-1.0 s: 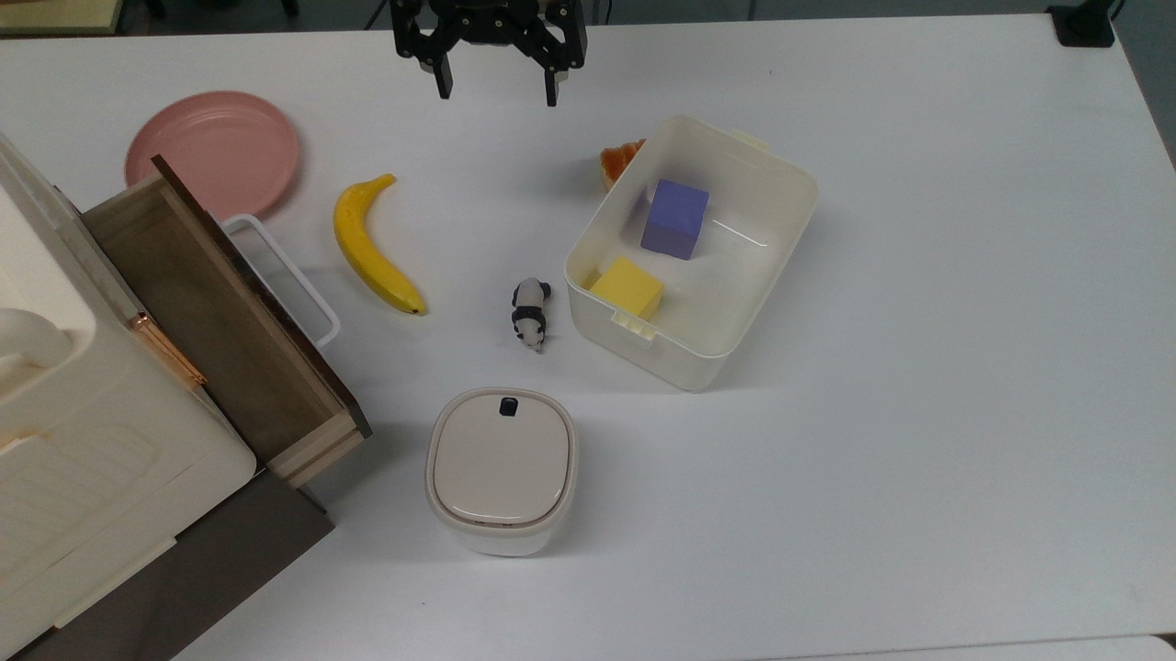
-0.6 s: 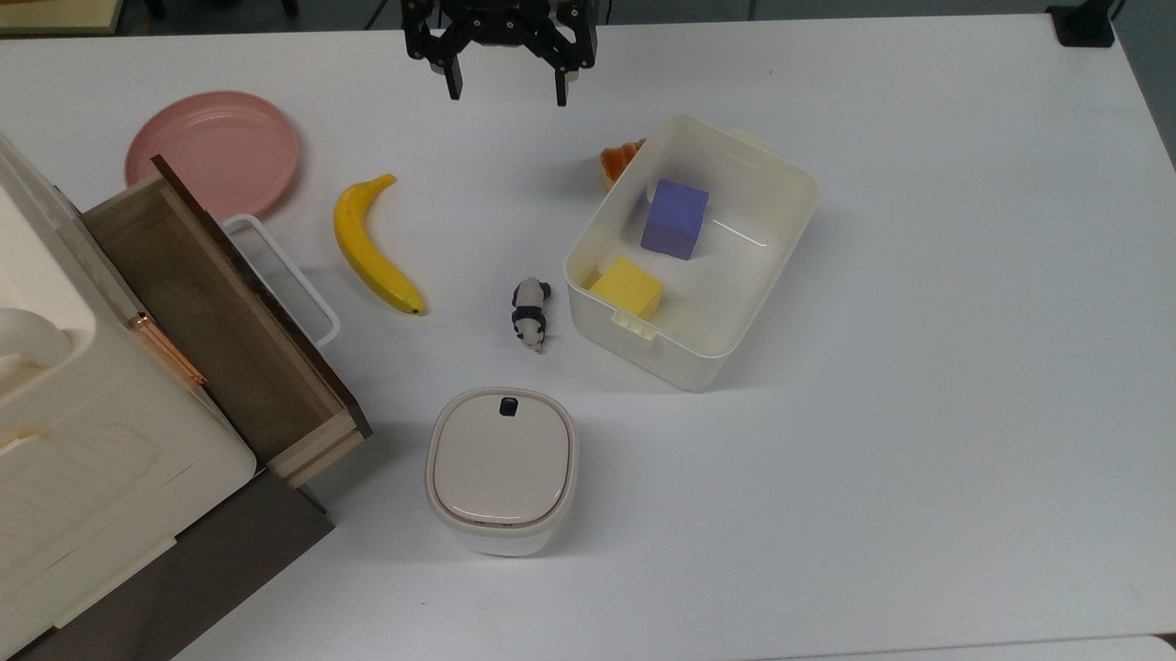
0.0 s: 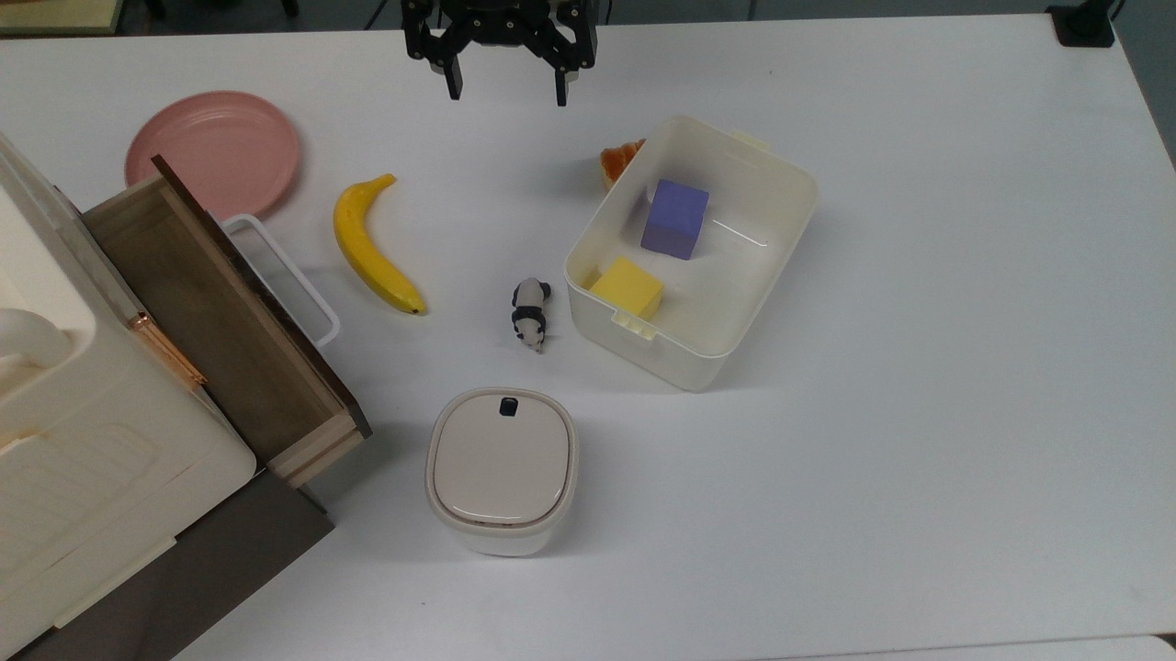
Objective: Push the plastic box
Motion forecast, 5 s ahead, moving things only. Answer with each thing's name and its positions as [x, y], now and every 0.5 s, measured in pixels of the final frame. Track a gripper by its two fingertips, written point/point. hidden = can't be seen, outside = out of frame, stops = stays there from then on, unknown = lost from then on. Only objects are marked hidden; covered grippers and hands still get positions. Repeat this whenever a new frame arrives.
translucent plastic box: [691, 253] [691, 253] [691, 253] [691, 253] [691, 253] [691, 253] [692, 254] [705, 263] [744, 284] [774, 297] [775, 297]
purple cube: [674, 219] [674, 219] [674, 219] [674, 219] [674, 219] [674, 219] [676, 220] [692, 228] [723, 245] [752, 260] [753, 261]
yellow cube: [627, 292] [627, 292] [627, 292] [627, 292] [627, 292] [627, 292] [628, 293] [637, 300] [676, 319] [701, 334] [702, 334]
gripper: [462, 95]/[557, 99] [482, 102]/[577, 100] [499, 135]/[585, 108] [506, 168]/[570, 119] [527, 193]/[581, 143] [540, 199]/[592, 148] [573, 211]/[620, 159] [592, 233]/[637, 179] [636, 249]/[676, 195] [669, 259]/[706, 203] [663, 221]/[703, 166]

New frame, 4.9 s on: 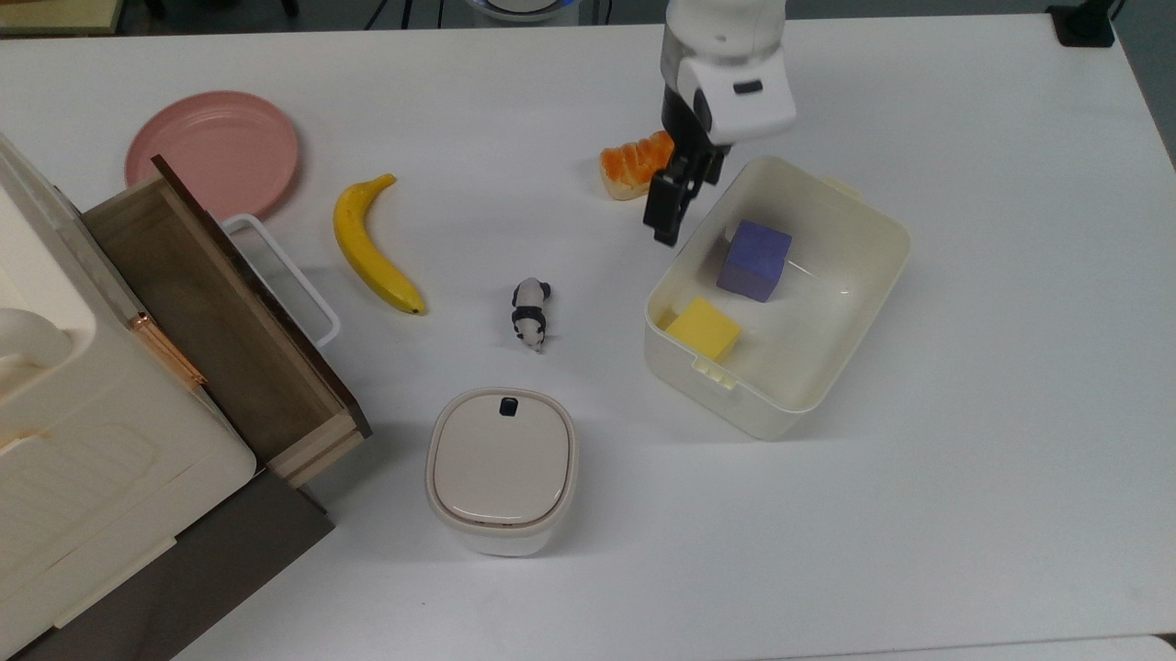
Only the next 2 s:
gripper: [669, 238]/[708, 183] [579, 86]/[651, 47] [506, 68]/[602, 61] [489, 79]/[582, 79] [480, 82]/[574, 83]

